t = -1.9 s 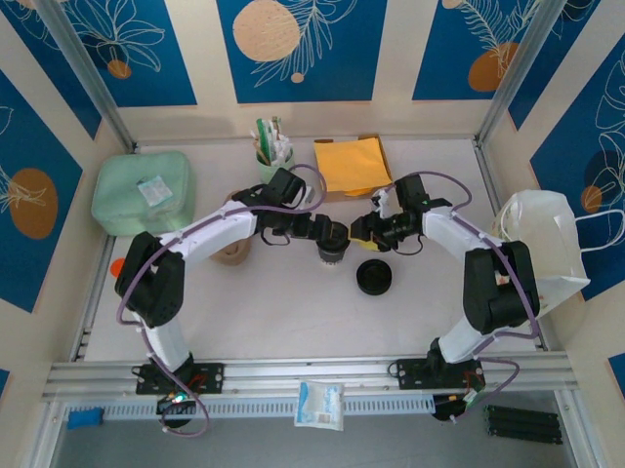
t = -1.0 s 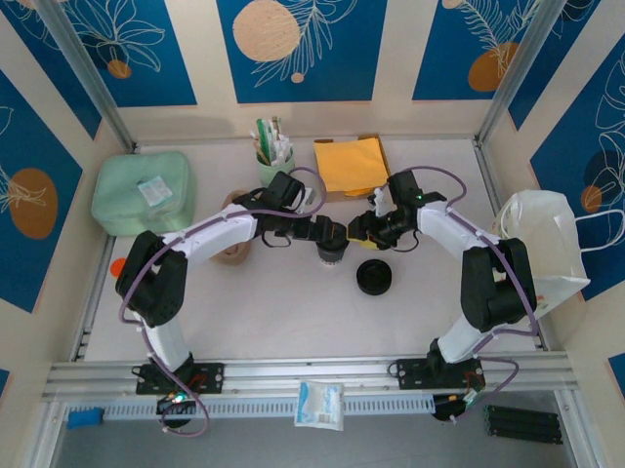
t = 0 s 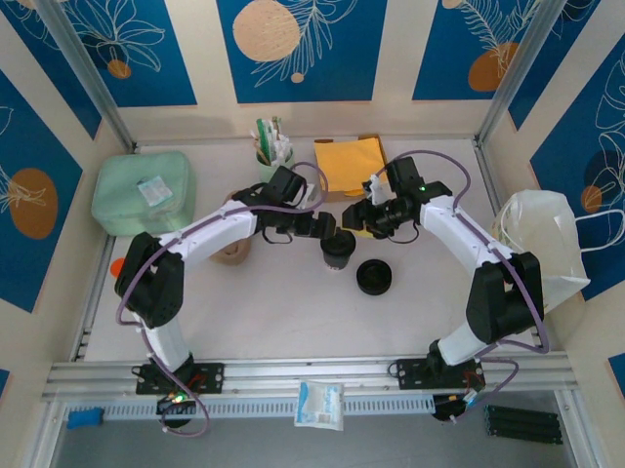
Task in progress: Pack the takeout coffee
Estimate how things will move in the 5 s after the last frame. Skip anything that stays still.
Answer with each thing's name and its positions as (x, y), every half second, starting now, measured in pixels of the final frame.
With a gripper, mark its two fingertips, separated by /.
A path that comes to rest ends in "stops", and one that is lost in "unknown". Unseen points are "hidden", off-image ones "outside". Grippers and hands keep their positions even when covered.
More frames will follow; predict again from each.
robot's left gripper: (302, 229)/(331, 231) (299, 234)/(328, 236) (299, 237)/(328, 239) (302, 230)/(331, 233) (288, 208)/(319, 211) (251, 186)/(284, 188) (232, 203)/(264, 203) (230, 206)/(261, 203) (230, 218)/(262, 214) (240, 221)/(269, 217) (263, 228)/(292, 229)
robot's right gripper: (342, 228)/(356, 232) (345, 232)/(359, 236) (345, 239)/(359, 243) (344, 227)/(361, 231) (341, 211)/(369, 217) (355, 190)/(385, 199) (347, 197)/(375, 209) (333, 220)/(359, 226) (326, 219)/(350, 221) (442, 168)/(468, 184) (428, 176)/(453, 191)

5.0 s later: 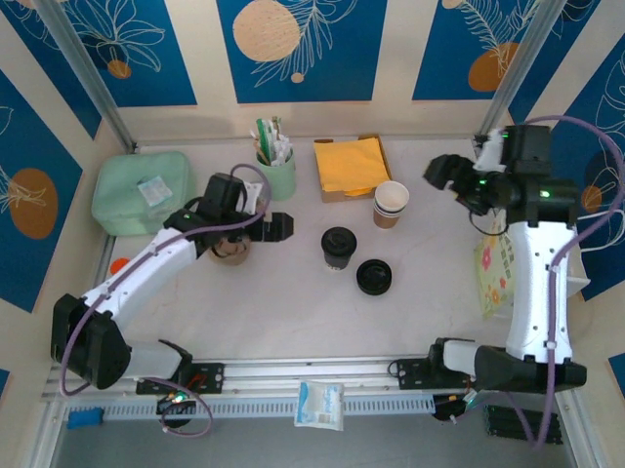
black lidded coffee cup: (338, 248) (338, 248) (338, 248) (339, 248) (337, 249) (342, 235) (346, 224) (346, 219) stops
robot's left gripper: (263, 228)/(291, 228) (259, 249)/(290, 250) (256, 247)/(288, 248) (256, 247)/(288, 248) (256, 247)/(288, 248) (256, 247)/(288, 248) (256, 247)/(288, 248) (256, 247)/(288, 248) (256, 247)/(288, 248) (263, 243)/(294, 243) (268, 240)/(297, 241)
robot's right gripper: (430, 175)/(455, 191) (337, 228)/(366, 229) (325, 240)/(355, 235) (329, 240)/(354, 235) (326, 243)/(352, 237) (331, 235)/(352, 231) (341, 213)/(361, 212) (336, 210)/(362, 208) (327, 200)/(358, 197) (397, 160)/(438, 164) (479, 202)/(520, 222)

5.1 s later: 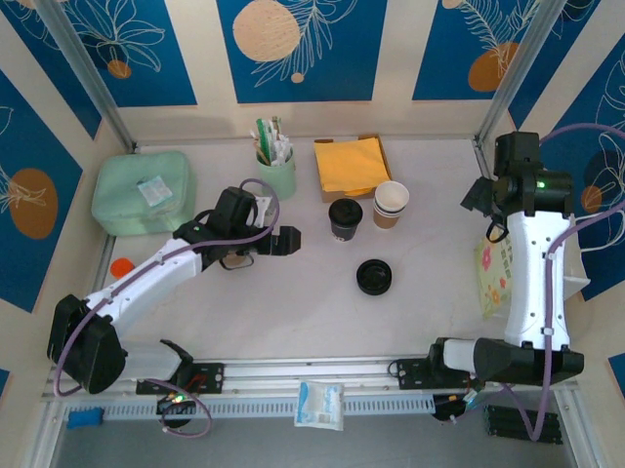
floral paper bag: (531, 258) (521, 251) (497, 211) (445, 177) (355, 196) (308, 216) (313, 236) (311, 231) stops
robot's left gripper: (268, 240)/(297, 240) (268, 240)/(298, 240) (269, 237)/(298, 238) (260, 228)/(291, 229) (240, 231)/(272, 232) (224, 254)/(256, 251) (241, 256)/(271, 254) (252, 254)/(281, 254) (251, 252)/(280, 252) (226, 231)/(258, 230) (195, 233)/(226, 223)
robot's right gripper: (483, 206)/(523, 226) (507, 211)/(508, 212) (517, 164)/(518, 165) (435, 128)/(436, 128) (331, 154)/(332, 154) (295, 180)/(296, 180) (295, 197)/(297, 197) (278, 201)/(291, 199) (269, 192)/(295, 189) (257, 198)/(282, 192) (216, 257)/(235, 249)

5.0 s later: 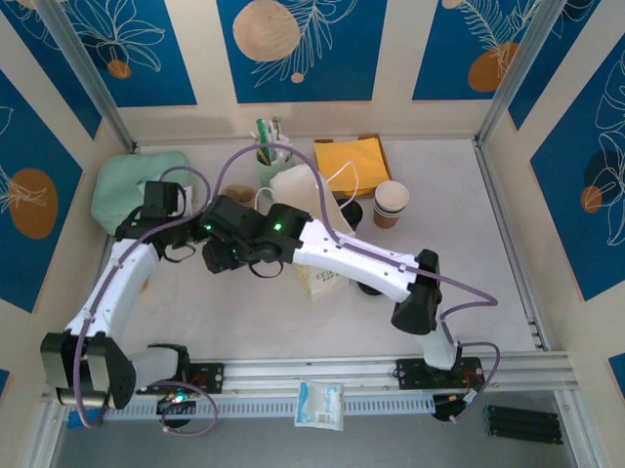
brown pulp cup carrier: (231, 223) (231, 223) (231, 223) (230, 225) (228, 233) stops
robot's left gripper: (195, 233)/(226, 223) (202, 230)/(223, 222) (199, 236)/(225, 228) (198, 253)/(221, 245) (203, 276)/(222, 263) (199, 257)/(219, 245) (205, 253)/(218, 246) (206, 254)/(218, 247) (206, 256)/(218, 250) (206, 257)/(217, 251) (204, 264)/(215, 258)
robot's right gripper: (216, 257)/(235, 248) (229, 257)/(245, 252) (233, 257)/(250, 253) (226, 263)/(249, 260) (229, 262)/(252, 260) (236, 259)/(254, 261) (240, 255)/(257, 258) (241, 253)/(255, 256) (241, 254)/(251, 256) (238, 254)/(249, 256) (234, 255)/(249, 257)

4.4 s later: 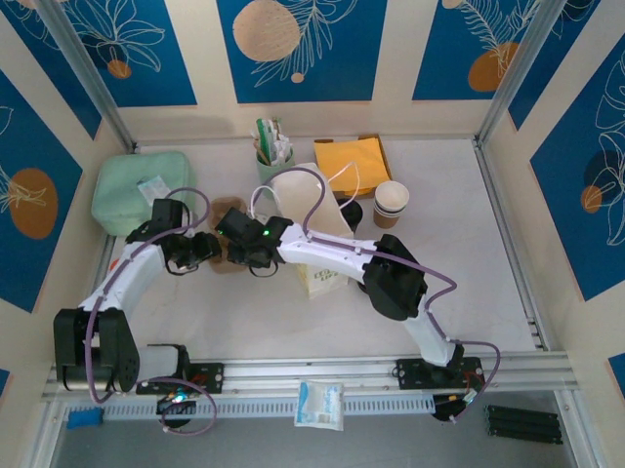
robot's left gripper: (206, 257)/(217, 251) (204, 261)/(216, 255) (202, 271)/(215, 263) (199, 252)/(217, 243) (199, 268)/(215, 260) (199, 275)/(215, 266) (191, 257)/(210, 247) (191, 261)/(210, 251) (193, 268)/(210, 259) stops

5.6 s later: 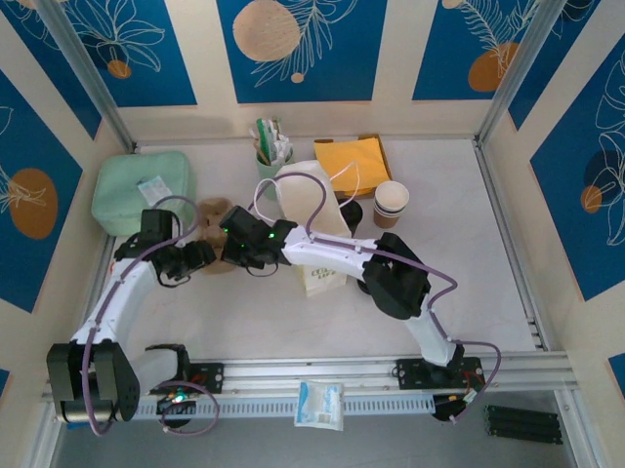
robot's left gripper: (193, 266)/(210, 257) (185, 240)/(203, 230) (188, 241)/(205, 231) (191, 234)/(207, 224) (195, 225)/(210, 214) (195, 225)/(210, 214) (196, 226)/(211, 215) (198, 223)/(212, 212) (195, 221)/(210, 210) (196, 225)/(211, 215) (199, 221)/(213, 210)

